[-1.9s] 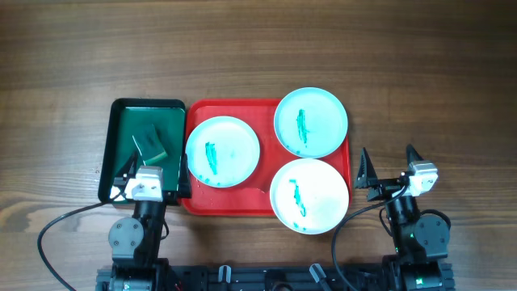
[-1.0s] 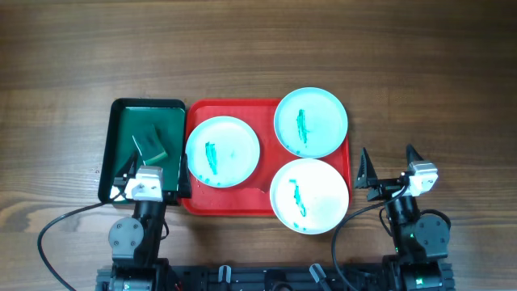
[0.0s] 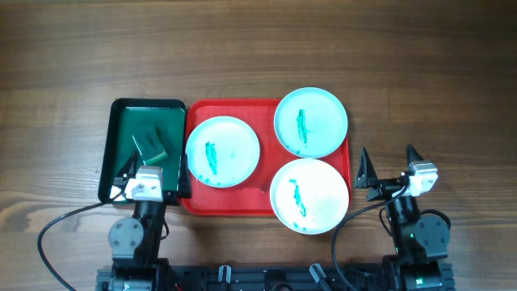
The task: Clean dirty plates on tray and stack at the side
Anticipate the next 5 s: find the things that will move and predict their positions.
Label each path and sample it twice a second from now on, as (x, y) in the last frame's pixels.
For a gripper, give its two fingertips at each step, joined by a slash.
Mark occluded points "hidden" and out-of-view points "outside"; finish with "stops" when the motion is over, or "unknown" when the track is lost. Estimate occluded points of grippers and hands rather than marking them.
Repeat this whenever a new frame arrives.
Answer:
green sponge: (149, 145) (149, 145) (149, 145) (149, 145) (149, 145) (150, 146) (151, 149) (152, 151) (159, 150) (189, 135) (209, 144)
robot's left gripper: (138, 152)/(182, 155) (135, 153)/(179, 153) (122, 130)/(169, 125) (144, 131)/(186, 121) (117, 158)/(154, 131) (124, 160)/(159, 134) (128, 151)/(148, 133) (147, 144)/(156, 138) (152, 147)/(152, 147) (177, 123)/(177, 123) (214, 140)/(214, 140)
robot's right gripper: (364, 149)/(406, 146) (365, 147)/(408, 144) (361, 122)/(406, 116) (320, 111)/(350, 106) (261, 133)/(277, 131) (256, 141)/(266, 140) (255, 143)/(255, 143) (254, 142)/(254, 142) (253, 141)/(254, 141) (267, 143)/(268, 143) (265, 143)/(266, 143)

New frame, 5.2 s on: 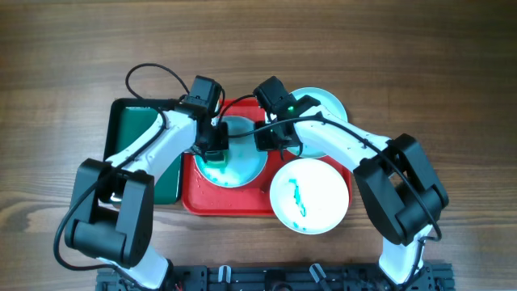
light blue plate: (230, 151) (227, 147) (229, 151) (227, 154) (226, 152) (231, 147) (237, 141) (242, 117) (247, 118) (271, 132) (385, 112)
green sponge: (214, 154) (221, 149) (246, 160) (208, 154) (234, 150) (195, 139) (157, 129) (156, 129) (155, 127) (168, 124) (202, 117)
robot's left gripper: (218, 148)/(218, 148) (218, 145)/(218, 145) (249, 158)/(249, 158) (208, 149)/(208, 149) (237, 144)/(237, 144) (203, 106)/(203, 106) (153, 118)/(153, 118) (151, 118)/(151, 118) (151, 116)/(151, 116) (160, 115)/(160, 115) (199, 105)/(199, 105)
robot's right gripper: (265, 143)/(265, 143) (262, 144)/(262, 144) (262, 144)/(262, 144) (261, 145)/(261, 145) (261, 145)/(261, 145) (260, 147)/(263, 147) (273, 134)/(274, 134) (272, 114)/(272, 113) (268, 115)/(268, 115) (301, 110)/(302, 110) (436, 129)/(437, 129)

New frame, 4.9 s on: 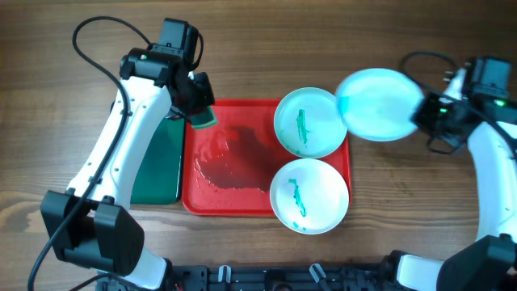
light blue plate: (380, 104) (402, 142) stops
white plate: (309, 196) (309, 196) (309, 196) (308, 196) (306, 196) (282, 182) (244, 159) (232, 153) (231, 152) (230, 152) (229, 158)
green sponge: (202, 117) (202, 117) (202, 117) (202, 117) (202, 117) (202, 117) (202, 117) (204, 128) (212, 158) (229, 151) (225, 168)
robot's left gripper: (199, 105)/(199, 105) (199, 105)/(199, 105) (199, 105)/(199, 105) (199, 105)/(199, 105) (199, 105)/(199, 105) (199, 105)/(199, 105) (199, 105)/(199, 105) (200, 117)/(200, 117) (213, 148)/(213, 148) (232, 145)/(232, 145) (230, 164)/(230, 164)
robot's right gripper: (416, 119)/(416, 119) (432, 159)/(437, 165) (370, 157)/(381, 162) (342, 182)/(355, 185) (342, 187)/(351, 188) (337, 191)/(337, 191) (279, 154)/(279, 154) (268, 154)/(268, 154) stops

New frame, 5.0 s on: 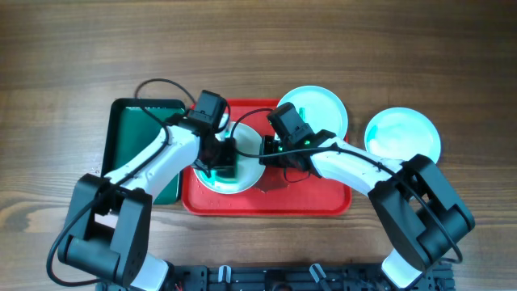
white plate: (229, 158) (229, 154) (227, 161) (234, 153) (260, 147) (260, 149) (260, 151) (303, 149) (375, 145) (403, 141) (403, 141)
green sponge: (225, 168) (234, 144) (231, 167) (221, 139) (194, 117) (195, 118) (195, 119) (203, 122) (216, 127) (221, 128) (221, 127)
robot's left gripper: (230, 164)/(230, 164) (221, 142)/(221, 142) (244, 171)/(244, 171) (209, 134)/(209, 134) (189, 104)/(189, 104) (190, 105)/(190, 105) (190, 105)/(190, 105) (191, 111)/(191, 111) (216, 116)/(216, 116) stops
robot's right gripper: (264, 155)/(264, 155) (263, 155)/(264, 155) (262, 156)/(262, 156) (262, 156)/(263, 156) (308, 137)/(308, 137) (295, 118)/(295, 117) (296, 124)/(296, 124) (356, 134)/(356, 134) (442, 162)/(442, 162) (408, 158)/(420, 171) (340, 147)/(351, 150)

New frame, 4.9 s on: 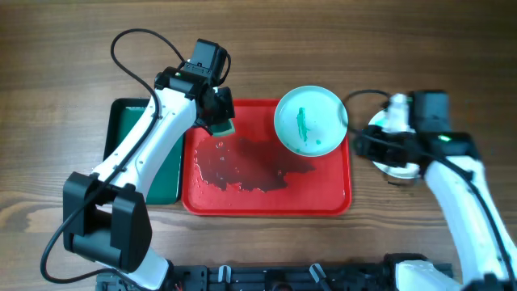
mint green plate: (311, 120) (309, 116) (296, 118) (296, 118) (292, 125) (274, 142) (256, 151) (249, 143) (244, 146) (242, 149) (240, 150)
green sponge: (221, 127) (221, 127) (221, 127) (221, 127) (221, 127) (221, 127) (222, 128) (224, 136) (228, 151) (227, 147) (239, 150)
robot's left gripper: (219, 114)/(219, 114) (219, 114)/(219, 114) (219, 114)/(219, 114) (219, 114)/(219, 114) (219, 114)/(219, 114) (219, 114)/(219, 114) (218, 116)/(218, 116) (221, 125)/(221, 125) (233, 145)/(233, 145) (237, 132)/(237, 132) (241, 157)/(241, 157)
robot's right gripper: (354, 143)/(370, 148) (333, 147)/(341, 151) (330, 143)/(339, 146) (324, 101)/(338, 101) (321, 114)/(332, 113) (300, 153)/(301, 153) (287, 141)/(290, 140) (284, 143)/(284, 143) (279, 144)/(279, 144) stops

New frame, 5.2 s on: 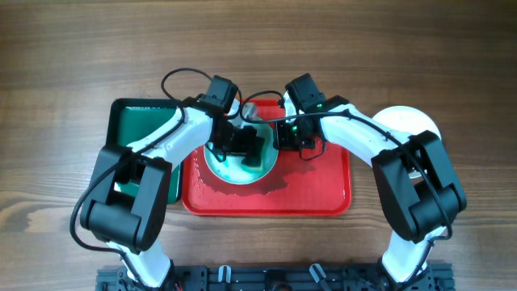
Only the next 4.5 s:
mint green plate: (241, 149) (250, 147) (276, 142) (297, 131) (302, 122) (306, 124) (375, 128) (403, 141) stops
green sponge: (252, 155) (232, 134) (200, 122) (200, 122) (200, 122) (200, 122) (200, 122) (196, 124) (184, 133) (168, 146)
robot's left gripper: (256, 152)/(256, 152) (215, 120)/(215, 120) (196, 110)/(196, 110) (197, 110)/(197, 110) (197, 110)/(197, 110) (197, 110)/(197, 110) (197, 110)/(197, 110) (197, 110)/(197, 110) (156, 124)/(156, 124) (147, 146)/(167, 137)
robot's right gripper: (276, 145)/(276, 145) (276, 145)/(276, 145) (311, 142)/(311, 142) (321, 132)/(322, 132) (327, 120)/(328, 120) (339, 119)/(339, 120) (423, 150)/(423, 150) (428, 149)/(445, 167) (349, 126)/(378, 133) (339, 126)/(369, 131)

